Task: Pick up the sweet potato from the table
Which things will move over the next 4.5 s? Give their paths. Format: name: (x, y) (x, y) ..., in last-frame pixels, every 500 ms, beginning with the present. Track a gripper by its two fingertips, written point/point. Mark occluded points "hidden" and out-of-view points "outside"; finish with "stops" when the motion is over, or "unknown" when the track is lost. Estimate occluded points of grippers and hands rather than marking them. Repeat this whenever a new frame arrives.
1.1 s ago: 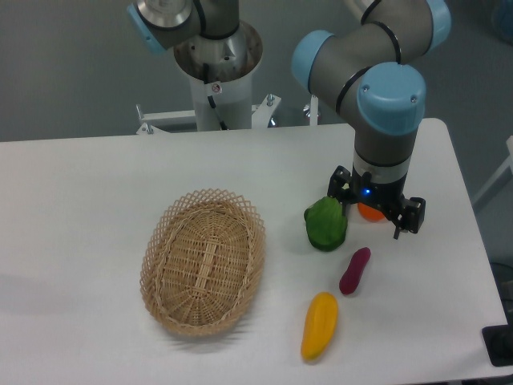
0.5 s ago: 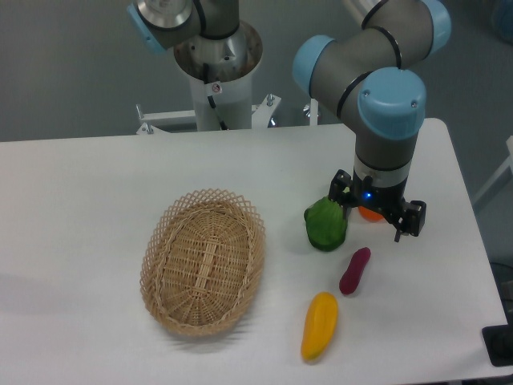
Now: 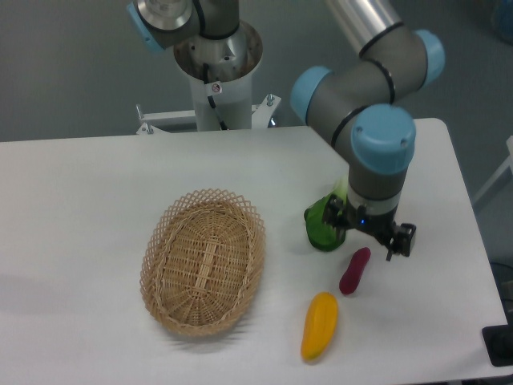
purple sweet potato: (354, 271) (354, 271) (354, 271) (354, 271) (355, 271) (359, 274) (363, 274) (333, 265) (317, 259) (315, 259)
gripper: (390, 249)/(344, 230) (381, 278)/(338, 260) (377, 283)/(336, 266) (378, 279)/(338, 263) (368, 277)/(347, 268) (367, 276)/(354, 271) (376, 278)/(361, 273) (340, 266)/(324, 260) (324, 264)/(307, 259) (325, 263)/(308, 258)

